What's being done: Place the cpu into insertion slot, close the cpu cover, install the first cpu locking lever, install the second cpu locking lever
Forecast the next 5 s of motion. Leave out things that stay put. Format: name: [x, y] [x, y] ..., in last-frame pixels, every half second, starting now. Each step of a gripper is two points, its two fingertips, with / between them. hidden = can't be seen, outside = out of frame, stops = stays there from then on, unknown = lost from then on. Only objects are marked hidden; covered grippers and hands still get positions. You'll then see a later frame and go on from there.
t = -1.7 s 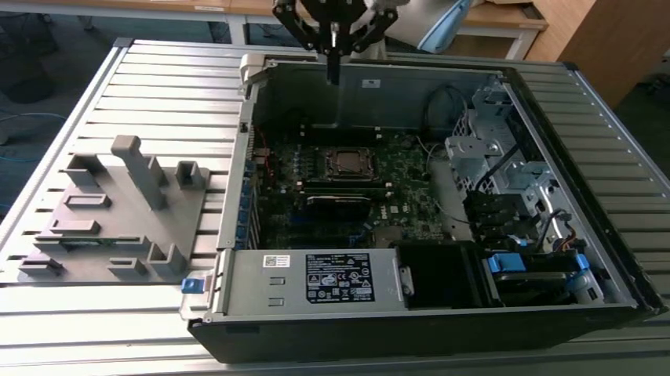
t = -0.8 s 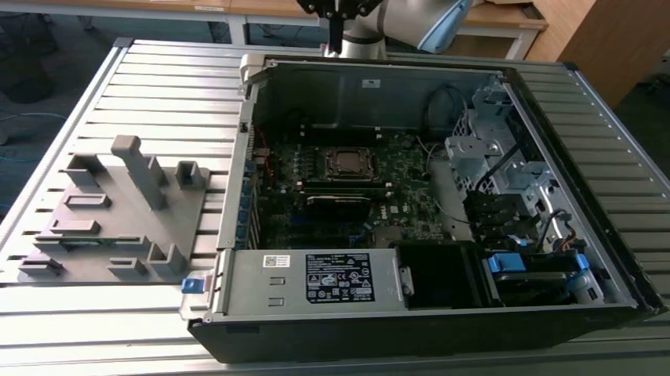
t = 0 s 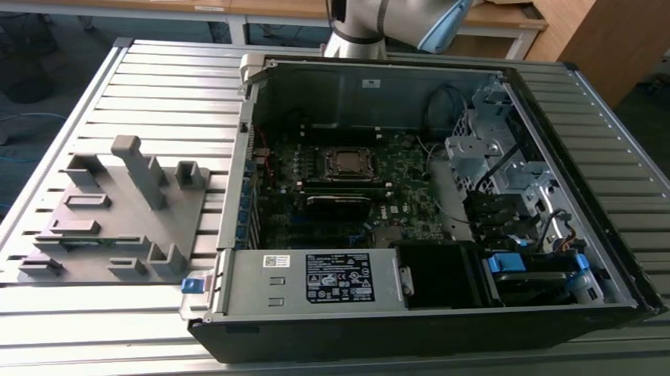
gripper: [337, 15]/[337, 15] outside outside outside outside outside outside outside [338, 2]/[337, 2] [337, 6]/[337, 6] [337, 8]/[337, 8]

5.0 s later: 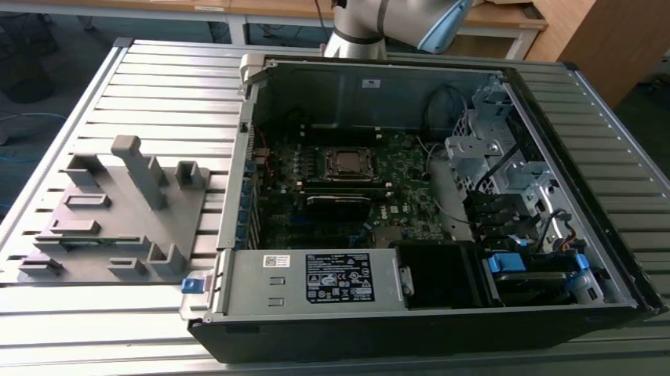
gripper: [337, 8]/[337, 8] [337, 10]/[337, 10] [337, 13]/[337, 13] [337, 18]/[337, 18] [336, 24]/[336, 24] [336, 24]/[336, 24] [336, 25]/[336, 25] [336, 36]/[336, 36] stops

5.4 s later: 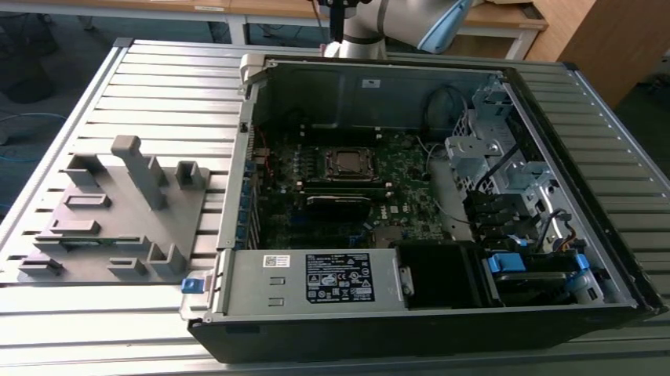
gripper: [335, 42]/[335, 42] [335, 44]/[335, 44] [335, 45]/[335, 45] [335, 46]/[335, 46] [335, 49]/[335, 49] [335, 56]/[334, 56] [334, 61]/[334, 61] [334, 64]/[334, 64] [334, 66]/[334, 66] stops

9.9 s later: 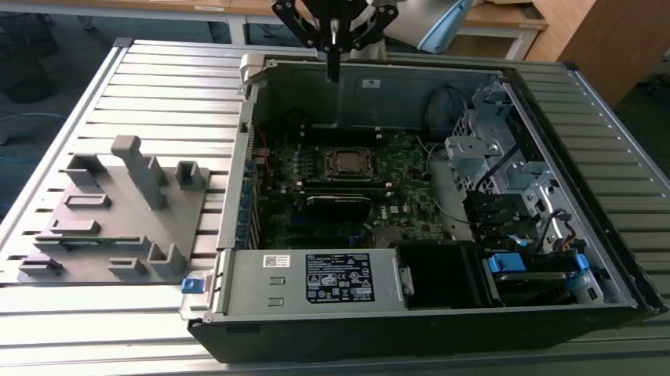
gripper: [333, 81]/[333, 81] [333, 83]/[333, 83] [333, 85]/[333, 85] [333, 89]/[333, 89] [333, 93]/[333, 93] [332, 97]/[332, 97] [332, 100]/[332, 100] [332, 102]/[332, 102] [332, 102]/[332, 102] [332, 103]/[332, 103] [332, 108]/[332, 108]

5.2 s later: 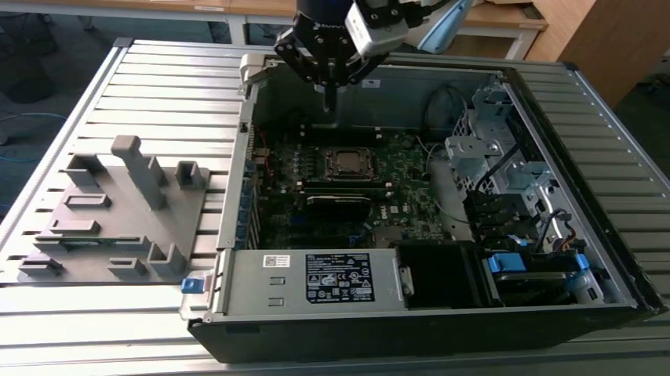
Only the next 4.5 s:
gripper: [332, 110]/[332, 110] [332, 114]/[331, 114] [332, 115]/[331, 115] [334, 116]/[334, 116] [337, 117]/[337, 117] [338, 119]/[338, 119] [338, 121]/[338, 121] stops

